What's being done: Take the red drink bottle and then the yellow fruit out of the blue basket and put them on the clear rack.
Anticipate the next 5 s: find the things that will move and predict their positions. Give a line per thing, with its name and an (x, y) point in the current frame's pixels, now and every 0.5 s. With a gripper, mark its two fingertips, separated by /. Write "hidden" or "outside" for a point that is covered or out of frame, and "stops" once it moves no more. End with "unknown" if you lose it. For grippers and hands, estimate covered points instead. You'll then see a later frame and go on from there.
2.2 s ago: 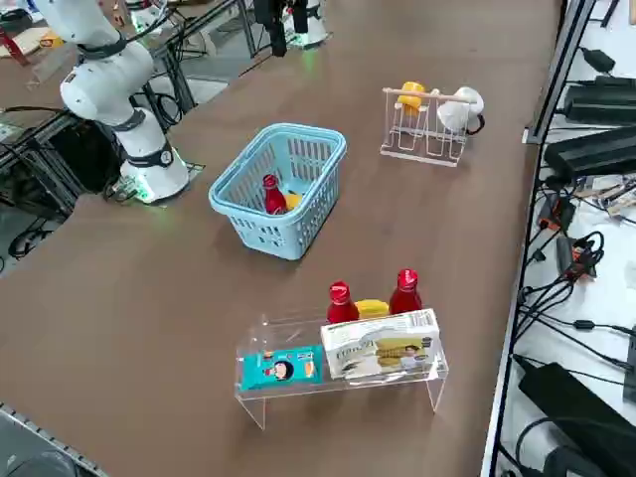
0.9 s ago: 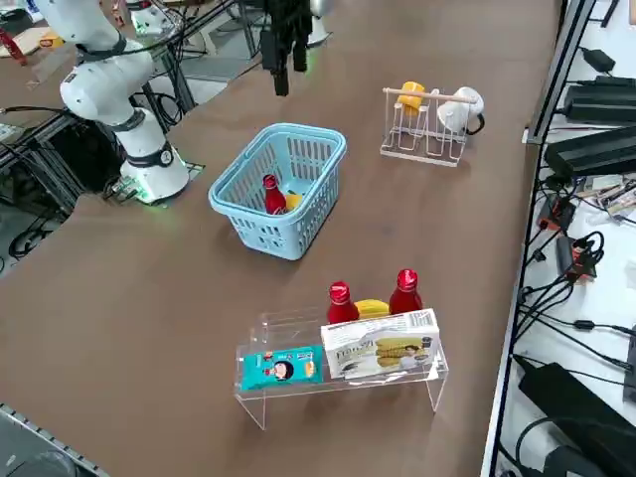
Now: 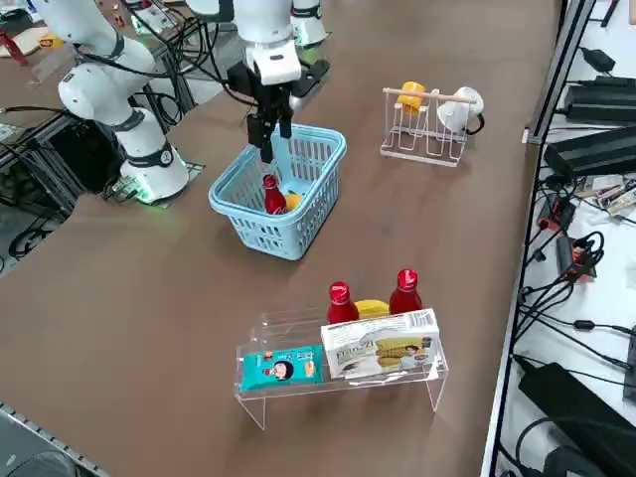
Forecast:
red drink bottle: (275, 204) (275, 204) (275, 204) (275, 204) (276, 204) (277, 205) (280, 188) (285, 165) (289, 142) (269, 189) (249, 237)
gripper: (267, 162)/(286, 138) (262, 179)/(282, 155) (262, 189)/(281, 166) (263, 193)/(279, 173) (265, 196)/(278, 179) (267, 194)/(275, 184) (268, 189)/(275, 179) (265, 145)/(274, 135) (272, 117)/(282, 107) (254, 151)/(263, 140) (224, 216)/(230, 201)

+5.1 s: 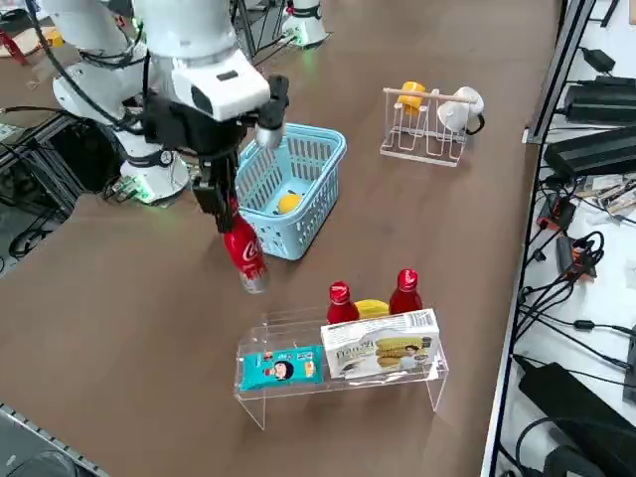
red drink bottle: (244, 248) (254, 278) (261, 298) (266, 308) (268, 312) (270, 315) stops
gripper: (227, 227)/(231, 212) (239, 263)/(240, 246) (244, 282)/(244, 265) (252, 297)/(252, 279) (255, 301)/(255, 284) (258, 305)/(257, 288) (261, 313)/(259, 278) (267, 281)/(266, 237) (269, 191)/(278, 151) (272, 142)/(291, 109) (267, 135)/(288, 108)

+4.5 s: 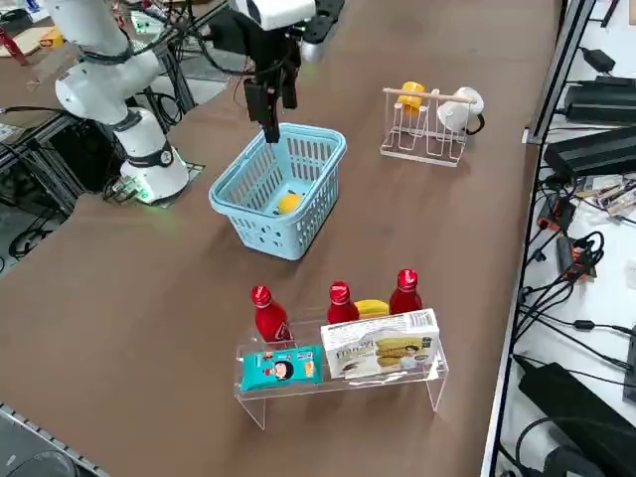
gripper: (272, 142)/(291, 109) (267, 135)/(288, 108) (270, 148)/(287, 123) (274, 173)/(289, 149) (277, 193)/(291, 169) (281, 204)/(295, 180) (288, 208)/(301, 185) (289, 211)/(302, 189) (291, 216)/(304, 194) stops

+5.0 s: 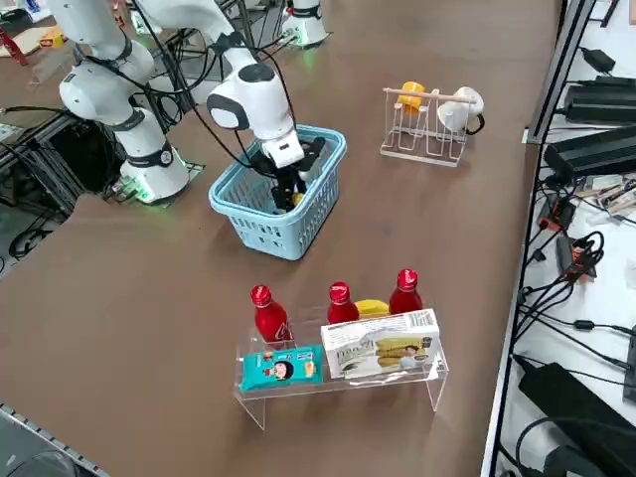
yellow lemon-like fruit: (290, 204) (288, 180) (285, 156) (289, 155) (299, 178) (322, 231) (315, 260) (309, 289) (306, 301) (305, 305) (304, 307)
gripper: (294, 217)/(305, 198) (292, 199)/(303, 179) (285, 170)/(299, 150) (285, 155)/(300, 136) (302, 193)/(310, 173) (328, 243)/(329, 222) (322, 288)/(320, 265) (313, 310)/(313, 286) (312, 316)/(311, 293) (312, 319)/(310, 296) (311, 323)/(308, 299)

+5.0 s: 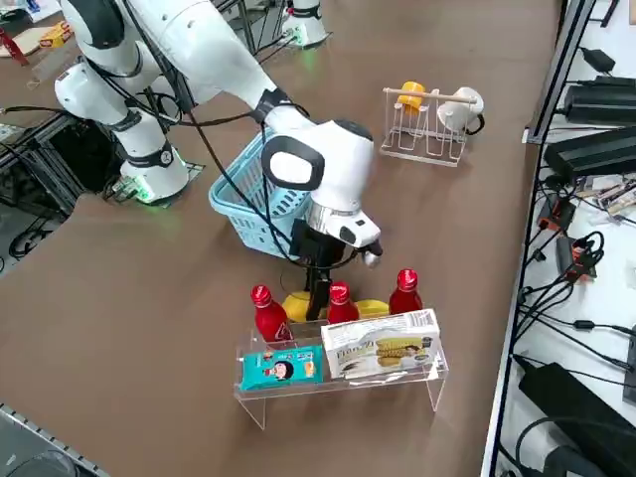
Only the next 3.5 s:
yellow lemon-like fruit: (304, 307) (303, 311) (302, 315) (300, 318) (298, 321) stops
gripper: (311, 323)/(308, 299) (310, 323)/(308, 300) (311, 324)/(308, 296) (316, 318)/(312, 291) (330, 265)/(331, 239) (329, 211)/(339, 183) (310, 143)/(329, 115) (299, 84)/(324, 61)

